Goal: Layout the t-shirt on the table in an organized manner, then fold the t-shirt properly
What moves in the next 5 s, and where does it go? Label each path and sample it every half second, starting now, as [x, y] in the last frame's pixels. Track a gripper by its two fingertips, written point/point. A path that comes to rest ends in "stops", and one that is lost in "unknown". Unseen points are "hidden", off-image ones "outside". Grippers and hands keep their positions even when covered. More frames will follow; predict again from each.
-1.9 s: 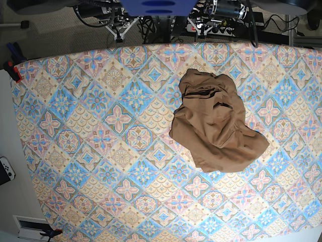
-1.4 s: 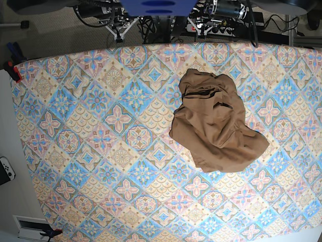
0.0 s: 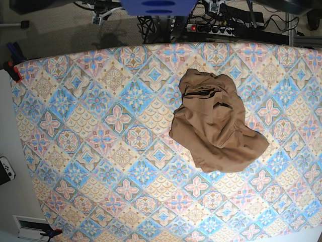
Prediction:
brown t-shirt: [216, 125] [216, 125] [216, 125] [216, 125] [216, 125] [216, 125] [216, 125] [216, 125] [216, 125] [217, 126] [210, 135]
robot's left gripper: [208, 15]/[208, 15] [208, 14]/[208, 14] [211, 20]/[211, 20] [227, 37]/[227, 37] [245, 63]/[245, 63] [249, 76]/[237, 75] [241, 96]/[222, 91] [225, 105]/[209, 94] [212, 105]/[203, 97] [213, 119]/[213, 119] [172, 175]/[171, 175]
robot's right gripper: [105, 15]/[105, 15] [95, 8]/[95, 8] [75, 13]/[75, 13] [70, 21]/[70, 21] [61, 36]/[61, 36] [71, 51]/[58, 49] [89, 45]/[72, 45] [90, 53]/[73, 53] [89, 58]/[72, 58] [89, 59]/[72, 58] [88, 69]/[71, 68]

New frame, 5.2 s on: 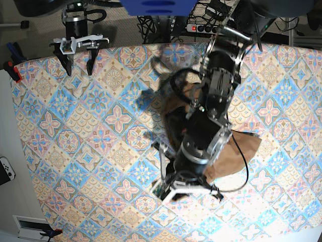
brown t-shirt: [205, 140] [162, 169] [169, 161] [174, 152] [180, 143] [182, 140] [182, 140] [182, 140] [182, 139] [182, 136] [181, 135]
robot's left gripper: [167, 197]/[166, 196] [127, 232]/[126, 231] [211, 193]/[210, 192] [248, 101]/[248, 100] [254, 92]/[253, 92] [256, 89]/[256, 89] [257, 89]/[256, 89] [257, 88]/[256, 87] [257, 88]/[256, 88] [257, 90]/[256, 90] [253, 100]/[253, 100]
robot's right gripper: [88, 71]/[71, 71] [96, 66]/[79, 66] [99, 76]/[82, 76] [124, 75]/[107, 77] [147, 87]/[130, 95] [157, 120]/[142, 131] [165, 98]/[154, 110] [156, 112]/[145, 124] [157, 111]/[147, 122] [131, 120]/[131, 120] [117, 134]/[117, 134]

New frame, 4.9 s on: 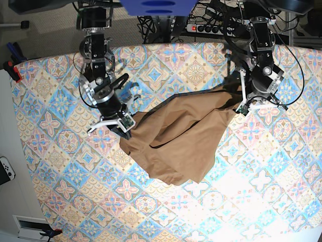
brown t-shirt: [181, 135] [181, 135] [181, 135] [181, 135] [181, 135] [181, 135] [176, 137] [167, 156] [170, 171] [200, 179] [192, 166]
robot's left gripper: [254, 102]/[253, 101] [253, 100]/[252, 99] [253, 99]/[252, 99] [253, 100]/[252, 99] [253, 100]/[252, 99] [253, 99]/[252, 99] [248, 104]/[248, 104] [245, 164]/[244, 164] [280, 191]/[279, 190] outside [250, 140]/[250, 139]
robot's right gripper: [117, 137]/[117, 137] [126, 106]/[114, 114] [131, 110]/[119, 113] [132, 130]/[121, 131] [133, 116]/[124, 116] [154, 109]/[144, 110] [131, 117]/[131, 117] [102, 151]/[101, 151] [110, 183]/[109, 183] [137, 215]/[136, 216] [136, 203]/[135, 204]

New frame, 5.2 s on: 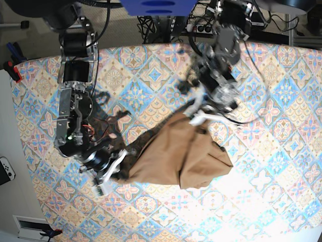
brown t-shirt: [179, 155] [143, 144] [128, 140] [127, 138] [126, 137] [126, 137] [126, 137] [126, 137] [126, 137] [126, 137] [124, 135]
robot's left gripper: [213, 114]/[213, 113] [149, 101]/[149, 100] [128, 100]/[128, 97] [135, 136]/[132, 121] [137, 167]/[128, 154] [138, 168]/[126, 165] [139, 166]/[139, 166] [128, 175]/[128, 175] [143, 184]/[131, 174] [152, 168]/[146, 161] [146, 164]/[145, 164]
robot's right gripper: [122, 169]/[121, 169] [78, 143]/[78, 143] [66, 140]/[60, 136] [62, 148]/[54, 143] [70, 141]/[60, 138] [77, 135]/[66, 133] [78, 130]/[67, 129] [78, 130]/[67, 129] [79, 116]/[68, 115] [83, 110]/[72, 109] [83, 110]/[73, 109]

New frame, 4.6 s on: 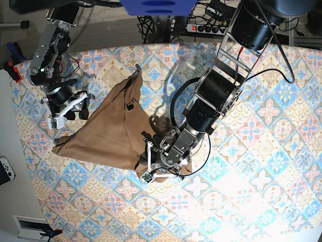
brown t-shirt: [126, 137] [123, 135] [123, 135] [123, 136] [123, 136] [123, 136] [123, 136] [123, 136] [135, 132] [149, 127] [154, 124]
robot's left gripper: [148, 163]/[147, 162] [137, 165]/[137, 164] [151, 145]/[150, 144] [181, 124]/[181, 123] [148, 177]/[143, 168] [141, 172]/[138, 161] [150, 164]/[149, 153] [146, 160]/[146, 160] [155, 157]/[155, 156] [180, 113]/[180, 112] [186, 109]/[185, 108]
robot's right gripper: [85, 110]/[74, 110] [84, 110]/[73, 109] [83, 111]/[73, 110] [85, 110]/[75, 110] [87, 110]/[77, 109] [88, 99]/[78, 98] [88, 100]/[78, 99] [91, 112]/[80, 112] [111, 104]/[100, 105] [116, 118]/[105, 119] [98, 116]/[87, 116]

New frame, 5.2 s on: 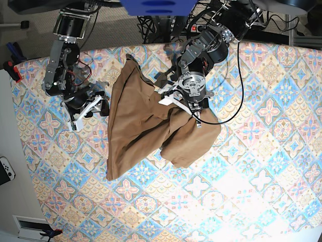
brown t-shirt: [155, 124] [155, 124] [154, 124] [146, 124] [131, 123] [122, 119] [115, 119] [114, 118] [114, 118] [112, 121] [119, 124]
robot's left gripper: [187, 110]/[187, 109] [187, 109]/[187, 109] [187, 110]/[187, 110] [188, 119]/[188, 119] [191, 93]/[190, 93] [187, 116]/[184, 109] [161, 146]/[157, 140] [161, 150]/[150, 145] [157, 138]/[140, 131] [144, 148]/[142, 147] [164, 157]/[163, 155]
robot's right gripper: [105, 107]/[92, 108] [112, 103]/[98, 104] [127, 106]/[115, 109] [115, 107]/[114, 107] [76, 112]/[76, 112] [70, 112]/[69, 111] [71, 111]/[70, 110] [71, 104]/[71, 104] [71, 104]/[71, 104] [71, 104]/[71, 104] [75, 116]/[74, 115]

